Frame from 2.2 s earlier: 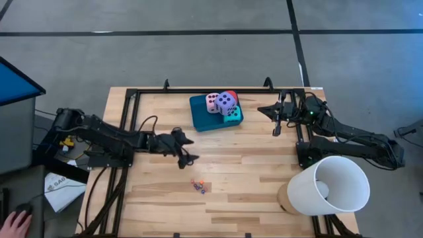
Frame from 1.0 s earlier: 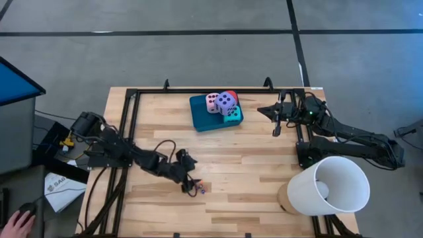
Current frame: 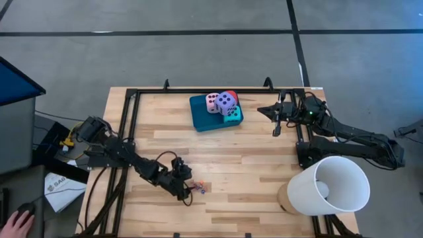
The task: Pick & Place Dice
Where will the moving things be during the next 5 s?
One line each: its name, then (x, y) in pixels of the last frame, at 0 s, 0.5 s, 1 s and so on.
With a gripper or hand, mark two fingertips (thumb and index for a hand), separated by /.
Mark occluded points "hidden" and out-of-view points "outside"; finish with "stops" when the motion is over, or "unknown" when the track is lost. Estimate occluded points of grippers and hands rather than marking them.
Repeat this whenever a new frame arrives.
human hand: (1, 231)/(17, 212) (1, 231)/(17, 212) (1, 231)/(17, 212) (1, 231)/(17, 212) (3, 228)/(17, 212) (7, 223)/(18, 213) stops
robot's left gripper: (192, 171)/(195, 187) (191, 172)/(194, 189) (191, 172)/(194, 188) (191, 172)/(195, 188) (191, 174)/(194, 188) (192, 176)/(193, 186) (192, 178)/(193, 185) (192, 182)/(192, 184) (192, 175)/(192, 177) (195, 145)/(196, 147) (195, 116)/(197, 117)

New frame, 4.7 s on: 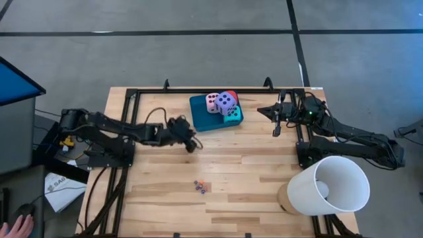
human hand: (5, 223)/(21, 216) (5, 223)/(21, 216) (4, 228)/(19, 217) (3, 232)/(16, 218) (2, 235)/(13, 219) (1, 230)/(9, 217) (1, 228)/(8, 217) (1, 228)/(8, 217) (1, 228)/(9, 217) (2, 234)/(14, 218) (2, 235)/(16, 218)
robot's left gripper: (194, 131)/(196, 132) (195, 109)/(197, 110) (198, 107)/(199, 108) (197, 106)/(199, 107) (198, 108)/(201, 109) (205, 121)/(206, 122) (204, 144)/(204, 144) (200, 155)/(200, 155) (200, 159)/(200, 159) (206, 170)/(206, 170) (194, 181)/(194, 181)

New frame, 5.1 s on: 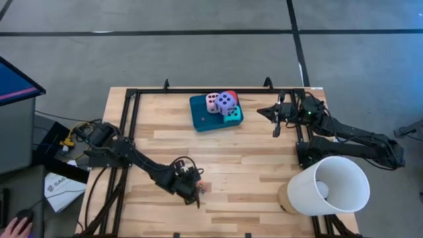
robot's left gripper: (193, 182)/(193, 182) (193, 181)/(195, 184) (192, 177)/(197, 185) (193, 178)/(199, 184) (193, 178)/(198, 184) (192, 179)/(197, 185) (192, 180)/(195, 183) (193, 181)/(194, 182) (195, 175)/(196, 176) (200, 151)/(201, 153) (203, 123)/(205, 125)

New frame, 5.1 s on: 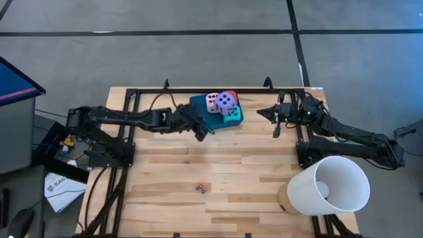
robot's left gripper: (204, 119)/(205, 121) (205, 113)/(206, 114) (202, 111)/(204, 112) (201, 110)/(204, 112) (202, 111)/(204, 113) (205, 112)/(205, 112) (209, 133)/(209, 133) (208, 157)/(208, 157) (205, 173)/(205, 174) (204, 174)/(205, 177) (205, 170)/(207, 181)

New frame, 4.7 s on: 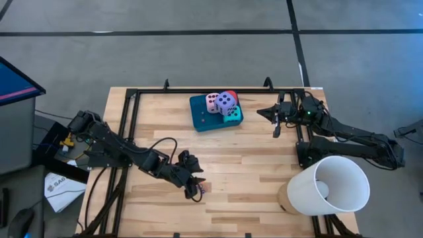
small dark blue die: (203, 192) (203, 192) (203, 192) (203, 192) hidden hidden hidden hidden hidden (189, 212) (189, 212)
small pink die: (206, 189) (206, 189) (206, 189) (206, 189) hidden hidden hidden hidden hidden (192, 198) (192, 198)
robot's left gripper: (203, 172)/(205, 179) (207, 169)/(210, 182) (208, 170)/(210, 182) (208, 166)/(212, 177) (209, 169)/(214, 179) (205, 180)/(210, 189) (199, 178)/(205, 187) (201, 180)/(207, 188) (200, 180)/(205, 187) (200, 181)/(203, 185) (200, 181)/(202, 184)

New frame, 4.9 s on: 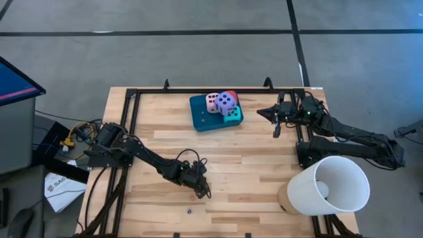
robot's left gripper: (200, 181)/(202, 184) (200, 182)/(202, 184) (203, 171)/(204, 172) (205, 140)/(206, 142) (199, 114)/(201, 116) (198, 111)/(201, 113) (204, 124)/(205, 125) (207, 163)/(207, 163) (198, 193)/(198, 194) (199, 186)/(200, 193) (200, 182)/(201, 194)

